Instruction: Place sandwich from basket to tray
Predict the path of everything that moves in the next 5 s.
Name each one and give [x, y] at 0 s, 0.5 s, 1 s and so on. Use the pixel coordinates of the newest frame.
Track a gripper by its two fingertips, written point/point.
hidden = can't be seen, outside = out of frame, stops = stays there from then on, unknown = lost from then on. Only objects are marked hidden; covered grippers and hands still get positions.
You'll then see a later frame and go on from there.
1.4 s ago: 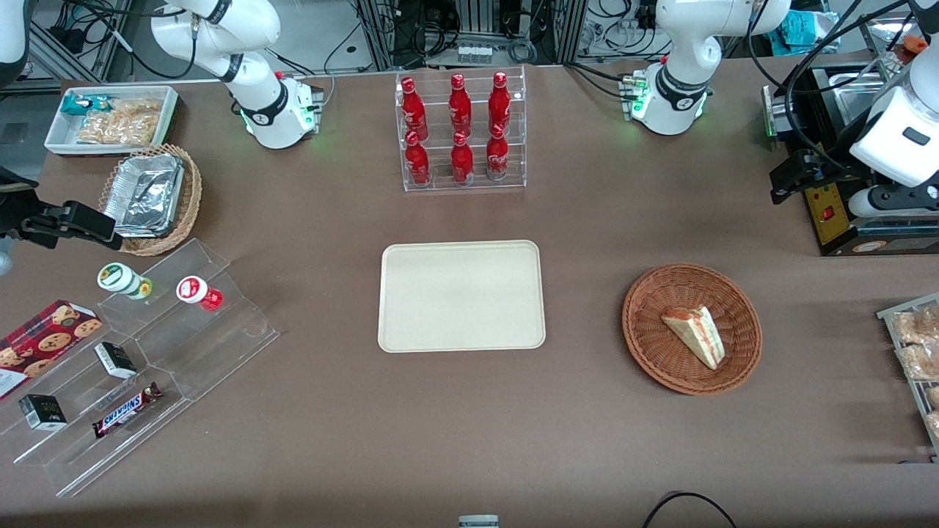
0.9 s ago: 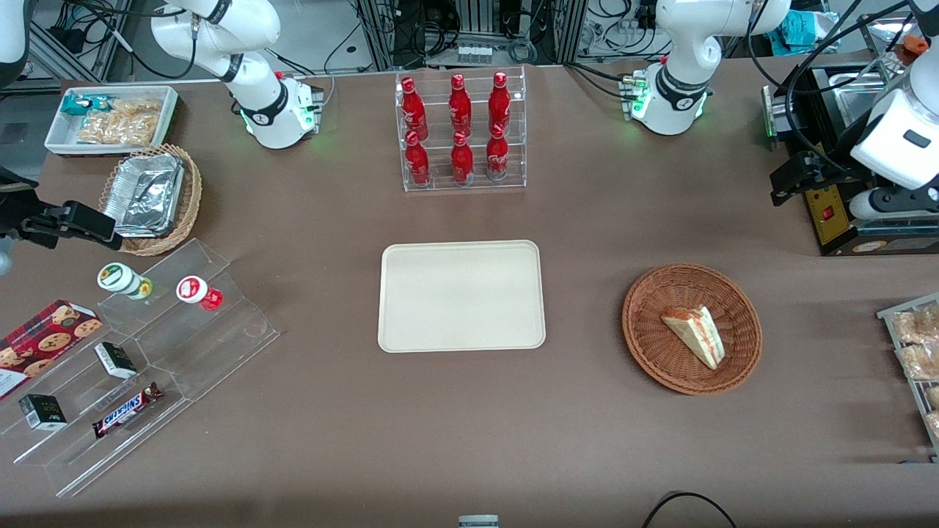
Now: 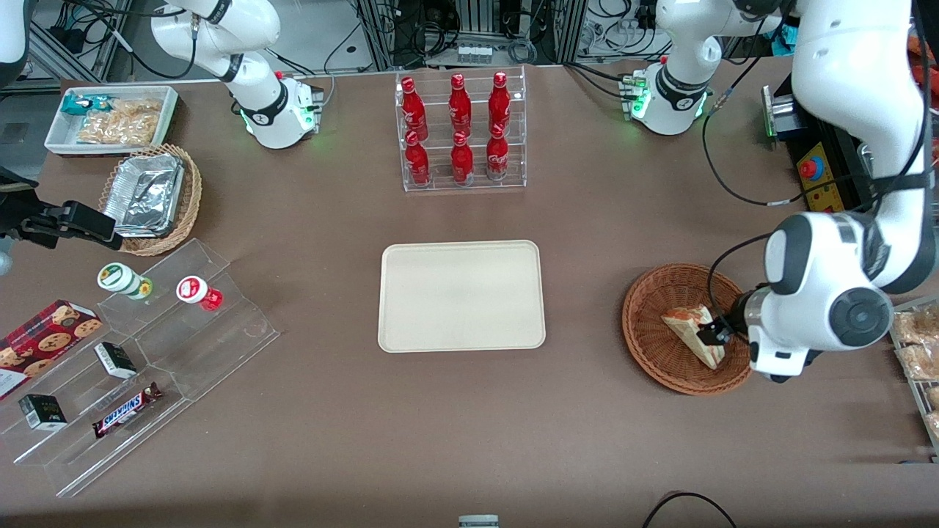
triangular sandwich: [695, 334] [695, 334] [693, 331] [679, 330] hidden [477, 296] [471, 289] stops
gripper: [704, 327]/[738, 299] [688, 341]/[716, 313] [690, 336]/[707, 320] [659, 329]/[669, 321] [525, 297]/[533, 294] [469, 286]/[477, 285] [468, 283]/[478, 283] [459, 280]/[496, 282] [545, 280]/[594, 279] [673, 255]/[727, 254] [738, 234]/[796, 230]

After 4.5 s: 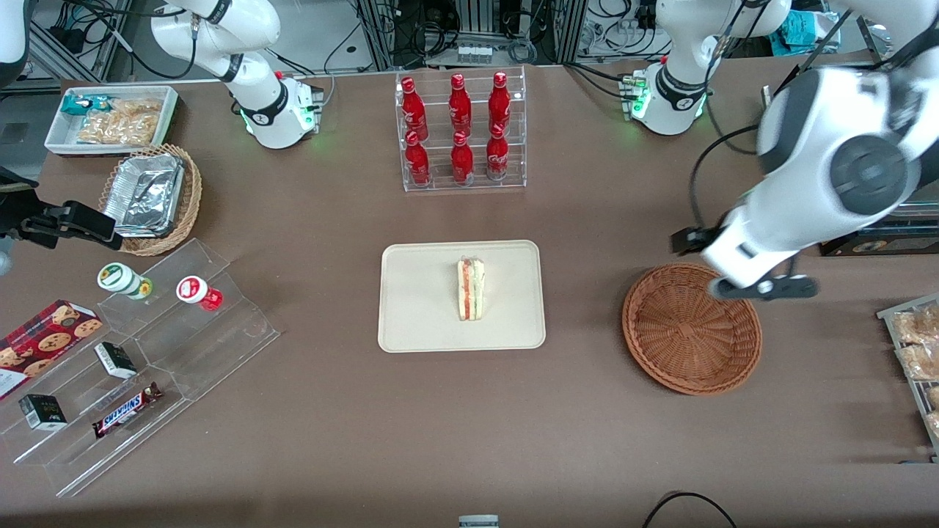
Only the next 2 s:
gripper: [680, 252]/[734, 251] [739, 233]/[797, 230] [750, 231]/[811, 227] [754, 228]/[816, 225] [762, 226]/[824, 222]

